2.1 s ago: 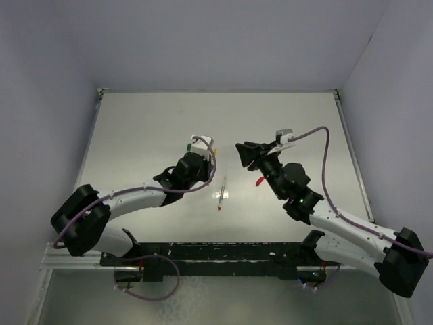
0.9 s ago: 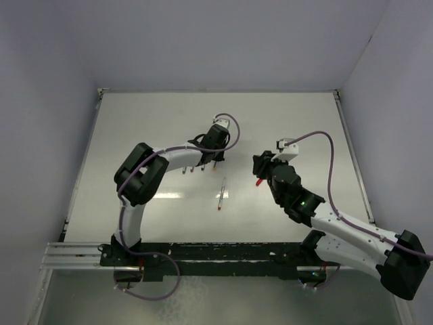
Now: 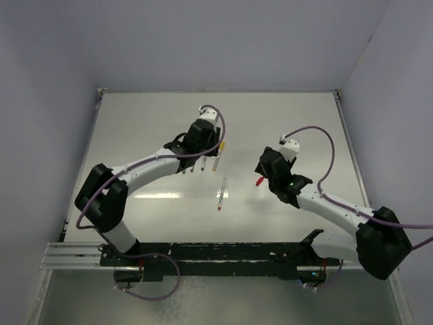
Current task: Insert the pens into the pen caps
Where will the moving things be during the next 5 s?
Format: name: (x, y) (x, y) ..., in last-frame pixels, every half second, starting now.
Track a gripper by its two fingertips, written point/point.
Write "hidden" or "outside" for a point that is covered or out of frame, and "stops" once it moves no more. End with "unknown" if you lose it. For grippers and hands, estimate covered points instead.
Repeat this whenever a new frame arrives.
white pen with red end: (222, 194) (222, 194) (222, 194) (222, 194) (220, 193) (219, 193) (219, 193) (219, 193) (216, 193) (220, 188) (226, 181)
red pen cap: (260, 181) (260, 181) (260, 181) (260, 181) (260, 181) (260, 181) hidden hidden hidden hidden (253, 153)
robot's left gripper: (212, 145)/(219, 147) (214, 179)/(222, 182) (214, 185)/(221, 188) (215, 188)/(223, 192) (216, 190)/(224, 193) (217, 192)/(217, 192) (217, 192)/(217, 192) (217, 192)/(217, 192) (214, 194)/(214, 194) (217, 184)/(217, 184) (226, 186)/(226, 186)
robot's right gripper: (262, 161)/(276, 166) (261, 173)/(273, 177) (257, 175)/(268, 178) (257, 175)/(267, 179) (258, 176)/(265, 178) (258, 176)/(265, 178) (254, 178)/(260, 180) (255, 177)/(255, 177) (255, 179)/(255, 179) (261, 162)/(261, 162) (254, 147)/(254, 147)

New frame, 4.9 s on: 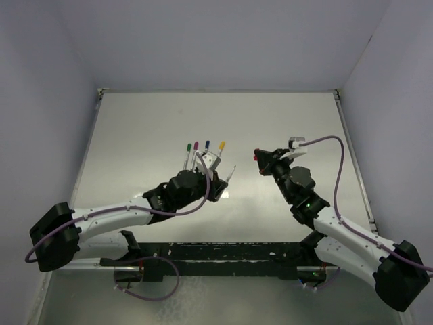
white pen with red end: (226, 181) (226, 178) (226, 173) (226, 171) (226, 171) (226, 171) (226, 171) (225, 171) (224, 170) (223, 168) (221, 166)
red pen cap: (256, 155) (241, 147) (236, 147) (232, 148) (231, 148) (231, 148) (230, 147) (230, 146) (227, 148) (224, 152) (222, 151)
robot's left gripper: (227, 183)/(227, 183) (226, 177)/(226, 177) (226, 173)/(226, 173) (227, 172)/(227, 172) (227, 172)/(227, 172) (226, 172)/(226, 172) (226, 172)/(226, 172) (226, 172)/(226, 172) (225, 171)/(225, 171) (223, 167)/(223, 167) (222, 166)/(222, 166)
robot's right gripper: (257, 150)/(257, 150) (242, 143)/(242, 143) (237, 141)/(237, 141) (233, 143)/(233, 143) (233, 143)/(233, 143) (232, 143)/(232, 143) (230, 143)/(230, 143) (231, 142)/(231, 142) (227, 145)/(227, 145) (224, 148)/(224, 148) (222, 149)/(222, 149)

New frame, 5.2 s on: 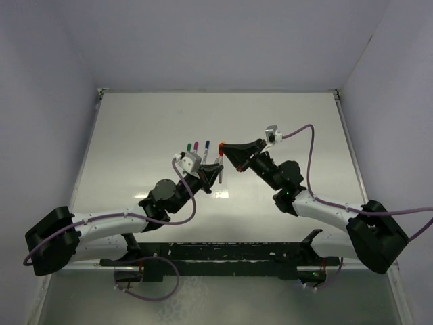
white pen with red end: (221, 165) (217, 163) (214, 162) (214, 162) (215, 162) (226, 159) (232, 156) stops
red pen cap: (221, 150) (218, 149) (215, 148) (214, 147) (216, 148) (228, 145) (236, 141) (237, 145) stops
robot's left gripper: (222, 164)/(222, 164) (219, 161)/(219, 161) (215, 159)/(215, 159) (215, 161)/(215, 161) (216, 162)/(216, 162) (229, 158)/(229, 158) (233, 155)/(233, 155) (233, 158)/(233, 158) (232, 157)/(235, 157) (229, 146)/(233, 147) (193, 145)/(198, 146)
robot's right gripper: (220, 147)/(220, 147) (219, 147)/(219, 147) (214, 146)/(214, 146) (213, 147)/(213, 147) (222, 148)/(228, 144) (246, 145)/(254, 144) (256, 151)/(264, 151) (255, 154)/(264, 154) (255, 155)/(263, 155) (257, 154)/(265, 154) (289, 144)/(297, 147)

